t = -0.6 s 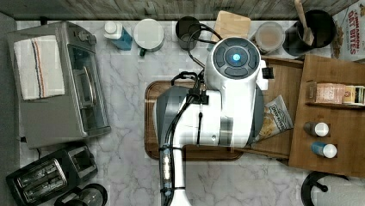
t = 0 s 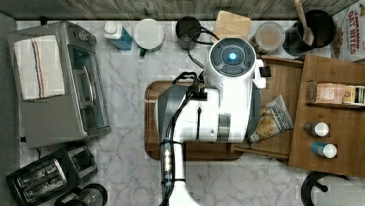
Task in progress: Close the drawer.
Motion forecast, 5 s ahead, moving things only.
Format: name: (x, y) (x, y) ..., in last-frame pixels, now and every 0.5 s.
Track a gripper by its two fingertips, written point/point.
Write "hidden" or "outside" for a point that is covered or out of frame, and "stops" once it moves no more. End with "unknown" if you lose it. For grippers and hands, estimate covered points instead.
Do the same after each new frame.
wooden drawer with black handle: (267, 106) (267, 106) (267, 106) (267, 106) (267, 106) (267, 106) (269, 106) (274, 107) (286, 109) (305, 111) (325, 114)
bag of potato chips: (266, 121) (266, 121) (266, 121) (266, 121) (266, 121) (266, 121) (268, 121) (272, 121) (284, 123) (298, 125) hidden
gripper: (221, 95)/(216, 91) (225, 88)/(220, 85) (222, 87)/(217, 85) (213, 83)/(208, 82) (205, 93)/(201, 91) (208, 96)/(203, 95) (215, 100)/(211, 100) (225, 99)/(220, 99) (235, 101)/(230, 101) (260, 104)/(255, 104) (278, 107)/(273, 107)

